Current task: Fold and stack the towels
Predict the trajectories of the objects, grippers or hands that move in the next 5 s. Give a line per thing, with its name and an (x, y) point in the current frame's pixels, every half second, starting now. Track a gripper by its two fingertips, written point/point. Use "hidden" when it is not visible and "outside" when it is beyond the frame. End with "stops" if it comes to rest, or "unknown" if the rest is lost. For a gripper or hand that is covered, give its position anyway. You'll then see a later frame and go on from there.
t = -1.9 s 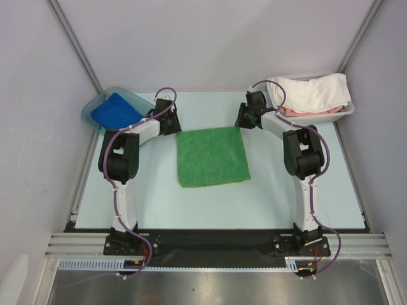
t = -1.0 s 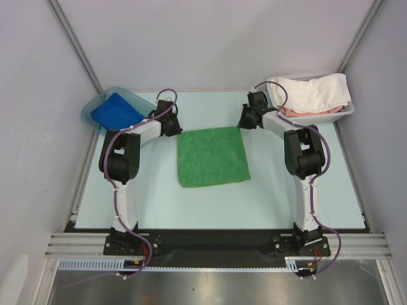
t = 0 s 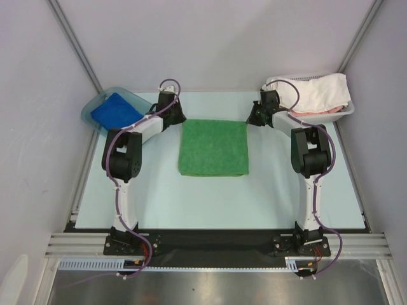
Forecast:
robot's right gripper: (247, 122)/(248, 122) (246, 122)/(250, 123) (244, 122)/(248, 123) (244, 124)/(249, 126) (244, 129)/(250, 130) (244, 126)/(251, 127) (236, 125)/(240, 126) (243, 122)/(246, 123) stops

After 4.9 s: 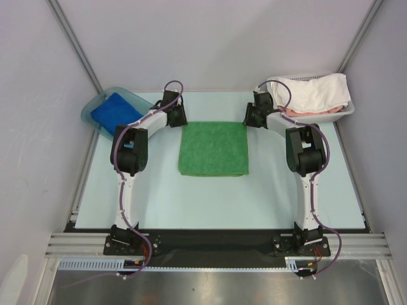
green towel: (214, 149) (214, 149) (214, 149) (214, 149) (214, 149) (214, 151) (213, 154) (213, 158) stops
robot's left gripper: (181, 125)/(186, 124) (183, 125)/(187, 124) (186, 124)/(186, 124) (186, 125)/(186, 125) (185, 121)/(185, 121) (184, 128)/(184, 128) (182, 139)/(182, 139) (180, 145)/(180, 145) (180, 150)/(180, 150) (179, 153)/(179, 153) (179, 156)/(181, 156)
robot's right gripper: (244, 123)/(248, 124) (242, 124)/(247, 124) (244, 124)/(245, 124) (245, 124)/(245, 124) (247, 121)/(247, 121) (248, 128)/(248, 128) (250, 138)/(250, 138) (249, 147)/(249, 147) (251, 151)/(251, 151) (251, 156)/(251, 156) (250, 160)/(252, 161)

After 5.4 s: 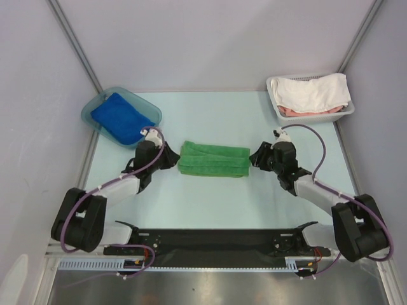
robot's left gripper: (176, 157)/(179, 156) (189, 141)/(192, 141) (192, 160)/(194, 159) (191, 160)/(194, 159) (188, 168)/(188, 168) (185, 170)/(185, 170) (204, 157)/(204, 157) (214, 173)/(214, 173) (212, 176)/(212, 176) (219, 161)/(220, 161) (222, 174)/(223, 174)
robot's right gripper: (250, 157)/(257, 159) (239, 143)/(246, 144) (233, 158)/(239, 159) (236, 161)/(242, 162) (235, 161)/(241, 162) (237, 158)/(246, 159) (241, 149)/(250, 151) (245, 151)/(248, 151) (247, 144)/(254, 145) (245, 149)/(252, 150) (240, 159)/(248, 159)

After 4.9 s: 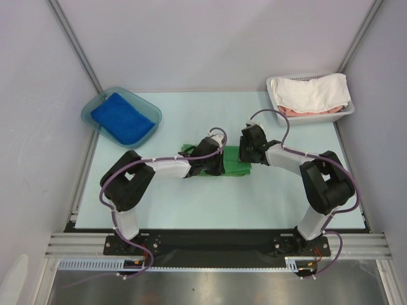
green towel: (216, 160) (217, 160) (218, 160) (218, 160) (218, 160) (217, 160) (217, 160) (222, 155) (242, 127) (260, 98) (279, 87)
robot's left gripper: (223, 171)/(224, 172) (218, 178)/(218, 178) (224, 144)/(226, 144) (229, 155)/(230, 155) (228, 152)/(230, 152) (226, 146)/(229, 147) (221, 144)/(224, 144) (211, 139)/(213, 139) (196, 146)/(198, 146) (196, 149)/(198, 150) (195, 152)/(197, 153)
robot's right gripper: (240, 158)/(247, 159) (241, 156)/(251, 157) (235, 152)/(245, 153) (235, 168)/(244, 168) (246, 158)/(260, 160) (243, 159)/(256, 162) (238, 159)/(244, 159) (248, 147)/(249, 147) (267, 105)/(268, 105) (276, 79)/(277, 79) (304, 80)/(306, 79)

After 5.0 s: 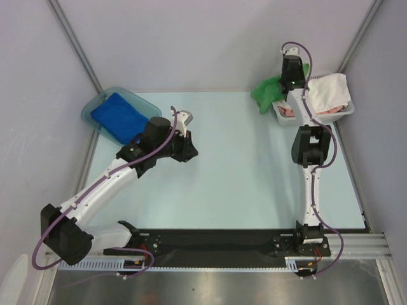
green towel: (279, 87) (288, 85) (294, 85) (301, 88) (304, 90) (303, 93) stops
robot's left gripper: (195, 152)/(197, 153) (195, 152)/(197, 153) (196, 153)/(198, 154) (197, 153)/(199, 154) (197, 154)/(200, 155) (192, 149)/(196, 151) (150, 130)/(159, 127) (128, 122)/(134, 118) (128, 122)/(133, 118) (132, 121)/(132, 120) (131, 116)/(131, 116)
robot's right gripper: (303, 80)/(304, 79) (315, 74)/(317, 74) (324, 74)/(325, 74) (330, 80)/(331, 80) (325, 83)/(345, 86) (303, 68)/(322, 76) (226, 124)/(244, 125) (220, 138)/(238, 139) stops

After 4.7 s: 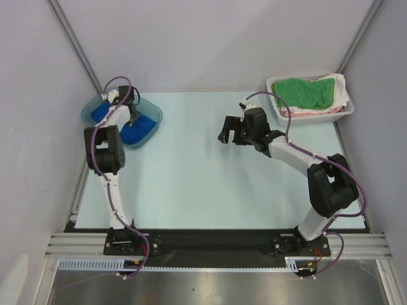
blue towel: (123, 120) (128, 123) (168, 102) (203, 145) (207, 157) (207, 157) (207, 157) (230, 164) (233, 164) stops
robot's left gripper: (133, 121)/(133, 121) (129, 97)/(129, 97) (157, 72)/(157, 72) (210, 122)/(210, 122) (189, 142)/(194, 141) (194, 153)/(198, 152) (194, 156)/(199, 155) (202, 158)/(207, 157) (221, 163)/(226, 162) (222, 170)/(227, 169) (224, 172)/(228, 170)
robot's right gripper: (219, 138)/(237, 139) (218, 137)/(235, 137) (220, 135)/(238, 135) (236, 133)/(255, 137) (231, 158)/(248, 160) (218, 174)/(232, 174) (226, 170)/(226, 170) (262, 168)/(262, 168) (262, 171)/(262, 171) stops

